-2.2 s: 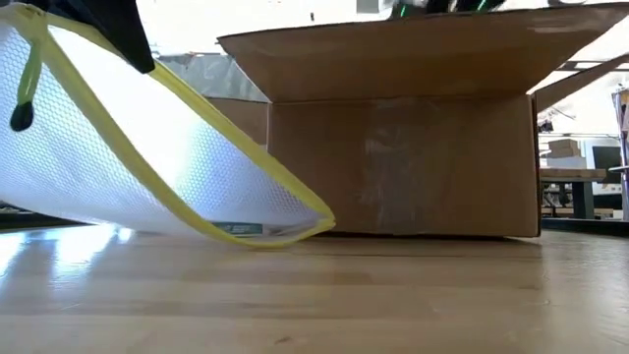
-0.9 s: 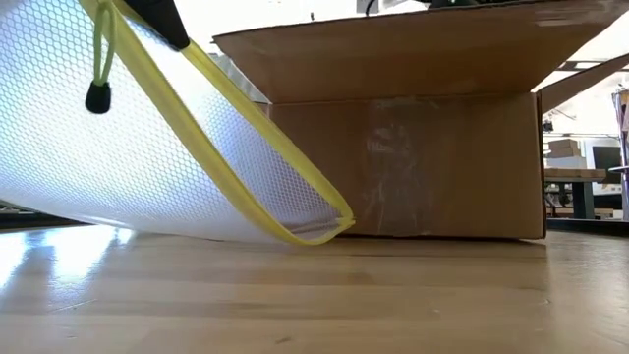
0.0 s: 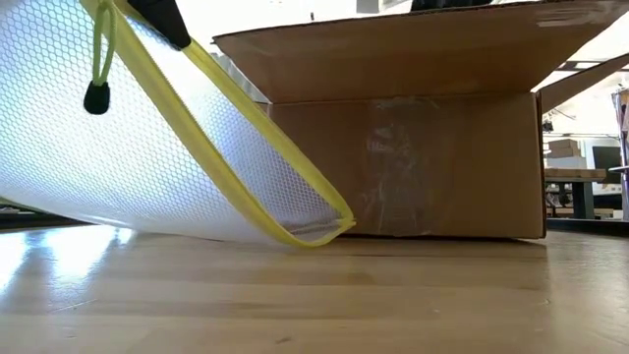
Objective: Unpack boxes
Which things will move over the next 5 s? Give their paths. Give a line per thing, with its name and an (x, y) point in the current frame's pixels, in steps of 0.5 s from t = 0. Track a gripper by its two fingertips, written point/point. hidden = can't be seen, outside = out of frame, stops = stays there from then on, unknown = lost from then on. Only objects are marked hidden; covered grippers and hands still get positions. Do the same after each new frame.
white mesh pouch with yellow zipper: (133, 138) (133, 128) (165, 99) (160, 101) (142, 119) (122, 127) (127, 126) (157, 123) (172, 143) (170, 147) (175, 125)
open cardboard box: (407, 148) (407, 148) (407, 148) (397, 148) (391, 149) (377, 156) (376, 155) (387, 150) stops
banknote-print playing card deck: hidden hidden (248, 219) (237, 227) (221, 233) (201, 236) hidden hidden (280, 236) (268, 237) (284, 197)
banknote-print playing card deck: hidden hidden (175, 15) (180, 83) (154, 95) (108, 148) (123, 203) (182, 239) (182, 243) (166, 245) (141, 207)
robot's left gripper: (184, 43)/(184, 43) (171, 21)/(171, 21) outside outside outside outside outside outside outside outside outside
robot's right gripper: (378, 53)/(378, 54) outside outside (153, 43)/(158, 41) (159, 69)/(162, 65) (94, 79)/(99, 73) (120, 157)/(134, 126) (163, 82)/(174, 49) outside (368, 178)/(380, 169) (364, 172)/(366, 171)

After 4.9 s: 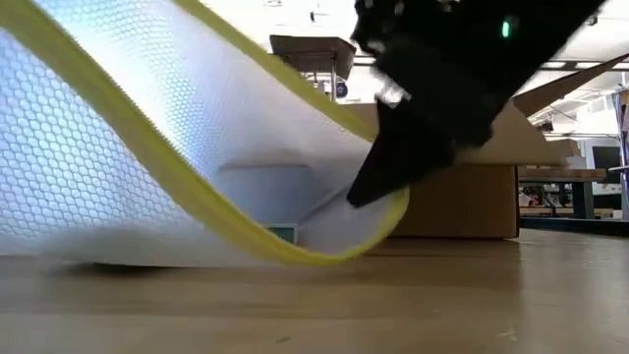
white mesh pouch with yellow zipper: (162, 143) (226, 54) (188, 98) (166, 139) (197, 160) (179, 157) (187, 177) (192, 177) (192, 177) (188, 181) (187, 182)
open cardboard box: (387, 150) (387, 150) (387, 150) (387, 150) (387, 150) (387, 150) (387, 150) (387, 150) (368, 147) (350, 145) (341, 145)
banknote-print playing card deck: (260, 235) (378, 44) hidden hidden (196, 241) (133, 231) hidden hidden hidden hidden hidden
banknote-print playing card deck: (143, 246) (133, 54) hidden hidden (86, 242) (98, 229) hidden hidden hidden hidden hidden
robot's left gripper: outside outside outside (1, 55)/(1, 55) (75, 76)/(75, 76) (126, 59)/(126, 59) (131, 97)/(131, 97) (142, 99)/(142, 99) (152, 94)/(152, 94) stops
robot's right gripper: (349, 203)/(359, 196) outside (319, 17)/(319, 17) (371, 15)/(340, 46) outside (360, 150)/(365, 154) (365, 153)/(366, 157) (387, 187)/(400, 190) (372, 211)/(392, 222) (348, 202)/(365, 226) (333, 179)/(342, 204)

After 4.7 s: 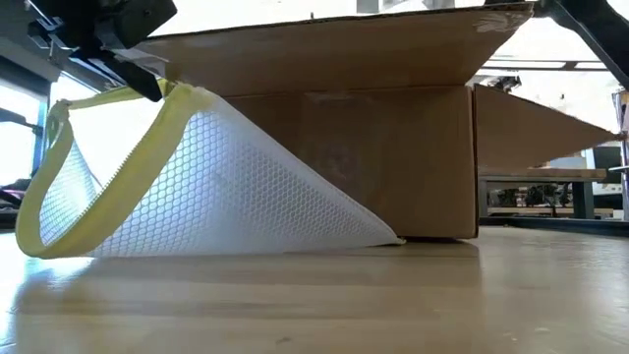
white mesh pouch with yellow zipper: (187, 182) (187, 182) (187, 182) (189, 182) (222, 179) (255, 177) (302, 192) (309, 178) (321, 188) (334, 251) (334, 251)
open cardboard box: (343, 145) (340, 145) (337, 146) (328, 150) (341, 143) (354, 136) stops
banknote-print playing card deck: hidden hidden hidden hidden hidden (337, 240) (367, 241) stops
banknote-print playing card deck: hidden hidden hidden hidden hidden (210, 241) (237, 244) (235, 243) (231, 242) hidden hidden
robot's left gripper: (155, 94)/(155, 94) (155, 94)/(155, 94) (159, 93)/(159, 93) (158, 97)/(158, 97) (128, 119)/(128, 119) (218, 112)/(218, 112) (263, 161)/(263, 161) (245, 170)/(245, 170) outside outside outside
robot's right gripper: (341, 197)/(354, 220) (321, 167)/(328, 193) (308, 177)/(316, 203) (294, 187)/(296, 191) (347, 92)/(350, 94) outside outside outside (406, 26)/(406, 30) outside outside

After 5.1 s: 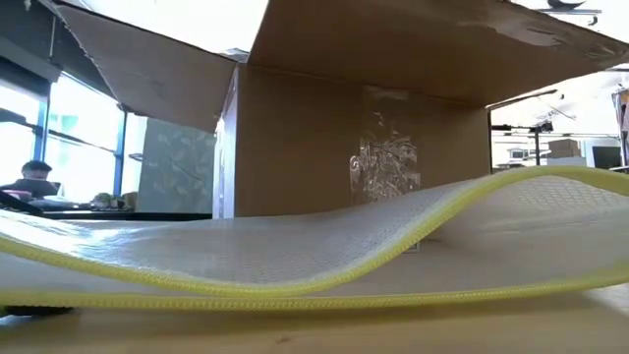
white mesh pouch with yellow zipper: (334, 251) (334, 251) (334, 251) (334, 251) (334, 251) (334, 251) (330, 247) (344, 202) (362, 146) (380, 110) (396, 104)
banknote-print playing card deck: (362, 241) (362, 241) (362, 241) (362, 241) (362, 241) (362, 241) (358, 240) (367, 238) (380, 236) (403, 236) (432, 239)
banknote-print playing card deck: hidden hidden hidden hidden hidden hidden hidden hidden hidden (292, 215) (316, 211)
robot's left gripper: outside outside outside outside outside outside (80, 212)/(8, 241) (25, 295)/outside (186, 27)/(186, 27) outside outside
robot's right gripper: outside outside/(419, 7) outside outside outside outside outside outside outside outside outside/(485, 4)

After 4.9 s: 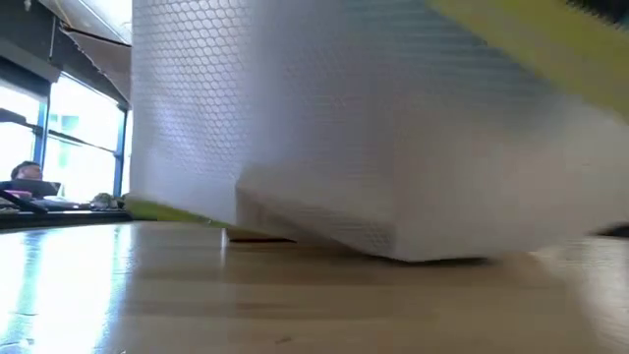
white mesh pouch with yellow zipper: (393, 103) (410, 107) (426, 111) (435, 113) (437, 113) (410, 120) (381, 133) (374, 148) (357, 162) (329, 177) (324, 179)
banknote-print playing card deck: (316, 211) hidden hidden hidden hidden hidden (364, 236) hidden hidden hidden hidden
teal calculator: (472, 39) hidden hidden (623, 34) (574, 40) (491, 93) (424, 168) (378, 231) (369, 232) (362, 228) (360, 230)
robot's left gripper: outside outside outside outside outside outside outside (289, 30)/(289, 30) (190, 85)/(190, 85) (152, 106)/(152, 106) (147, 110)/(147, 110)
robot's right gripper: outside outside outside outside outside (390, 122)/(403, 158) (367, 103)/(406, 211) outside/(456, 136) outside outside outside/(563, 128)

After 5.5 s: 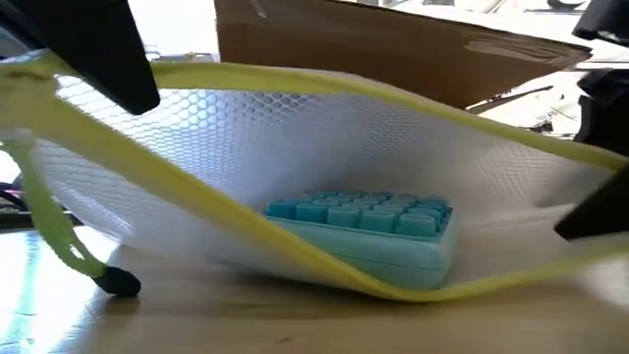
white mesh pouch with yellow zipper: (319, 182) (305, 137) (317, 76) (285, 89) (278, 122) (327, 171) (314, 241) (238, 202) (177, 177) (152, 192) (138, 202)
open cardboard box: (344, 143) (340, 145) (340, 145) (340, 145) (340, 145) (340, 145) (340, 145) (340, 145) (340, 145) (352, 141) (359, 140)
banknote-print playing card deck: hidden hidden (503, 119) (432, 162) hidden (379, 244) (360, 247) hidden hidden hidden hidden
banknote-print playing card deck: hidden hidden (372, 169) (297, 203) (250, 231) (259, 243) (228, 243) hidden hidden hidden hidden
teal calculator: (358, 232) (378, 172) (358, 33) (258, 87) (204, 168) (259, 213) (177, 218) hidden hidden hidden hidden
robot's left gripper: (140, 113)/(140, 113) (146, 43)/(146, 43) outside outside outside (110, 45)/(110, 45) (1, 179)/(1, 179) (67, 139)/(67, 139) (67, 136)/(67, 136) (67, 146)/(67, 146) (70, 151)/(70, 151)
robot's right gripper: (557, 237)/(537, 204) (574, 184)/(572, 180) outside outside (574, 144)/(535, 146) outside outside (337, 66)/(345, 81) (343, 164)/(345, 171) (362, 166)/(344, 176) (301, 152)/(299, 155)

